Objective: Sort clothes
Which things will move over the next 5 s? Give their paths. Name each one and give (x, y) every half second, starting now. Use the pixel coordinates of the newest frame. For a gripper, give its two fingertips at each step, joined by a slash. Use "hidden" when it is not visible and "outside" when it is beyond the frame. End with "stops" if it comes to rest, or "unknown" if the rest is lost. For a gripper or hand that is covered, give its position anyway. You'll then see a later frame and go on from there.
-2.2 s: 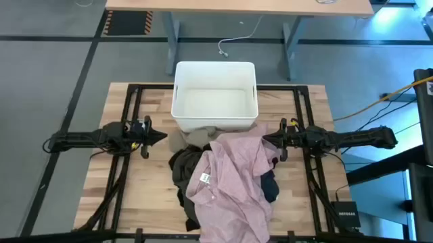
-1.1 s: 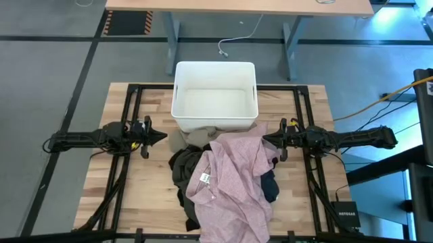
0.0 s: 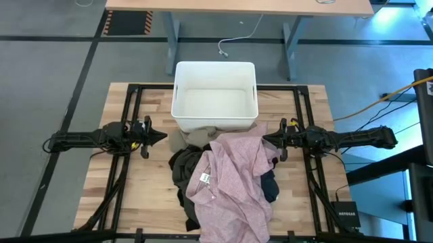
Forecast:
pink shirt: (233, 184) (233, 184) (233, 184) (233, 184) (232, 183) (231, 183) (230, 181) (228, 169) (233, 110) (233, 101) (230, 110)
right gripper: (262, 136)/(262, 138) (265, 135)/(265, 136) (264, 129)/(267, 137) (252, 143)/(257, 157) (234, 163)/(238, 180) (226, 163)/(229, 174) (224, 161)/(225, 164) (223, 128)/(223, 130) (256, 39)/(255, 42) (247, 42)/(246, 45) (227, 70)/(224, 74)

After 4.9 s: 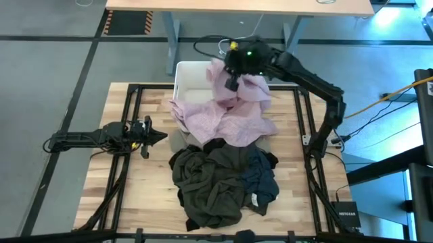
pink shirt: (230, 110) (229, 112) (227, 113) (227, 113) (226, 110) (227, 100) (225, 92) (217, 98) (219, 95) (223, 99) (223, 98)
right gripper: (224, 70)/(223, 72) (238, 75)/(230, 86) (261, 104)/(258, 122) (259, 125)/(253, 135) (254, 119)/(254, 121) (249, 81)/(248, 83) (222, 62)/(222, 65) (216, 71)/(215, 76) (228, 72)/(227, 80) (233, 94)/(235, 111) (241, 137)/(246, 154)

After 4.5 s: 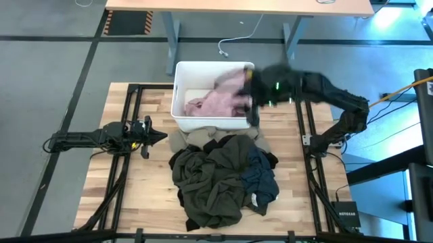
navy blue garment: (260, 177) (260, 177) (260, 177) (260, 177) (260, 177) (260, 177) (238, 132) (219, 91) (217, 86) (218, 102) (217, 103)
left gripper: (167, 134)/(167, 136) (167, 134)/(167, 135) (164, 132)/(164, 133) (155, 128)/(155, 129) (155, 127)/(155, 128) (156, 126)/(156, 127) (156, 126)/(156, 127) (157, 126)/(157, 128) (159, 126)/(159, 127) stops
right gripper: (233, 94)/(235, 111) (241, 137)/(246, 154) (249, 172)/(255, 189) (252, 171)/(260, 187) (254, 175)/(258, 184) (256, 178)/(257, 181) (237, 126)/(237, 129) (219, 81)/(219, 83) (221, 72)/(217, 78) (228, 102)/(223, 116) (222, 149)/(224, 167)

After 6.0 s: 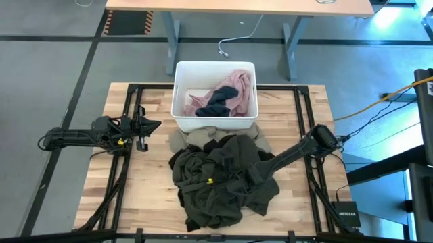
dark olive sweater: (222, 182) (222, 183) (222, 183) (223, 183) (217, 180) (208, 158) (207, 116) (206, 74) (211, 88) (216, 102) (219, 108)
right gripper: (214, 176)/(219, 194) (207, 176)/(212, 192) (202, 169)/(207, 183) (203, 170)/(207, 179) (203, 172)/(204, 175) (201, 146)/(202, 150) (206, 100)/(206, 104) (211, 54)/(210, 57) (218, 81)/(215, 90) (224, 108)/(220, 122) (227, 128)/(224, 142)

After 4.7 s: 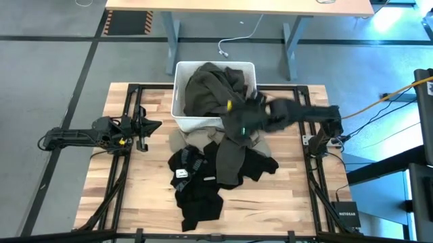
dark olive sweater: (219, 108) (219, 107) (219, 107) (219, 106) (218, 103) (217, 91) stops
right gripper: (227, 119)/(223, 135) (227, 134)/(225, 146) (228, 150)/(227, 157) (228, 165)/(229, 168) (219, 149)/(220, 151) (220, 77)/(219, 80) (230, 71)/(224, 80) (232, 108)/(227, 123) (226, 152)/(228, 167) (223, 160)/(229, 171) (219, 154)/(222, 161)

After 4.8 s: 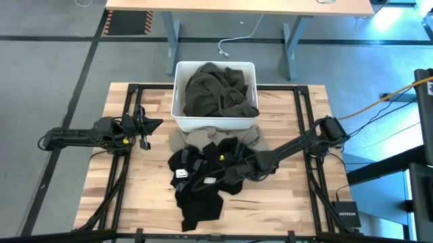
black shirt: (220, 179) (217, 174) (214, 170) (216, 142) (219, 109) (220, 118) (220, 118) (220, 118) (218, 118) (214, 113) (212, 93)
right gripper: (221, 159)/(225, 167) (216, 146)/(218, 152) (211, 134)/(212, 137) (214, 97)/(213, 99) (218, 53)/(216, 55) (223, 84)/(215, 95) (236, 124)/(229, 138) (241, 139)/(233, 151) (227, 135)/(220, 147) (209, 134)/(207, 136) (204, 84)/(203, 87)

